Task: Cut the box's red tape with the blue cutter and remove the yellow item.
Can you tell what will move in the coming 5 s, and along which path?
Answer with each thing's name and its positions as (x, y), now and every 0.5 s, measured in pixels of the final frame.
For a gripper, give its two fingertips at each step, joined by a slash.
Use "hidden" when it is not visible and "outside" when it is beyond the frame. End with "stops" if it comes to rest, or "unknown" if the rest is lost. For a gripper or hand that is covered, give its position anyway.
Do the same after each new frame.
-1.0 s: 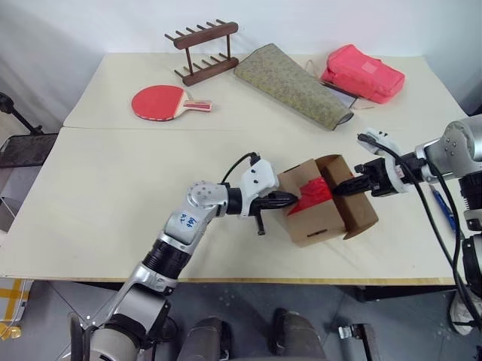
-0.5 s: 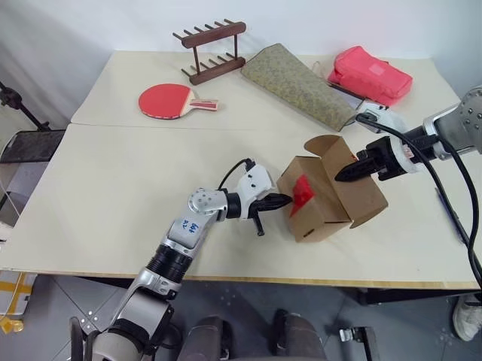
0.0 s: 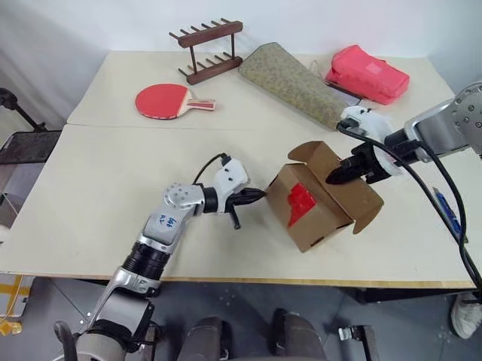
cardboard box with red tape: (322, 196) (318, 204) (315, 212) (318, 213) (327, 203) (332, 198) (324, 204) (316, 206) (322, 207) (332, 205) (333, 205)
yellow plush toy: hidden hidden hidden hidden hidden (299, 218) (285, 219) (276, 219) (281, 219) (289, 215) (299, 180)
left gripper: (266, 194)/(264, 192) (271, 183)/(270, 180) (292, 192)/(290, 189) (301, 199)/(299, 196) (286, 205)/(285, 202) (268, 213)/(266, 209) (248, 198)/(244, 189) (185, 227)/(177, 208) (214, 230)/(213, 199) (279, 216)/(279, 188) (301, 176)/(298, 164)
right gripper: (325, 182)/(327, 179) (320, 186)/(322, 183) (317, 194)/(319, 191) (321, 193)/(323, 190) (342, 181)/(343, 178) (361, 179)/(363, 176) (355, 192)/(356, 190) (352, 224)/(354, 193) (365, 249)/(373, 198) (379, 265)/(401, 217) (369, 260)/(397, 215)

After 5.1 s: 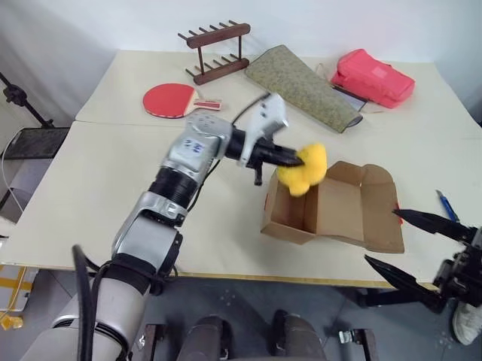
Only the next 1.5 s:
cardboard box with red tape: (333, 206) (328, 211) (325, 208) (322, 207)
yellow plush toy: (302, 169) (156, 180) (139, 191) (129, 198)
left gripper: (304, 162)/(300, 154) (153, 182)/(149, 178) (122, 219)/(112, 203) (104, 241)/(90, 219)
right gripper: (364, 256)/(392, 211) (303, 236)/(313, 192) (322, 240)/(331, 194) (333, 242)/(342, 195)

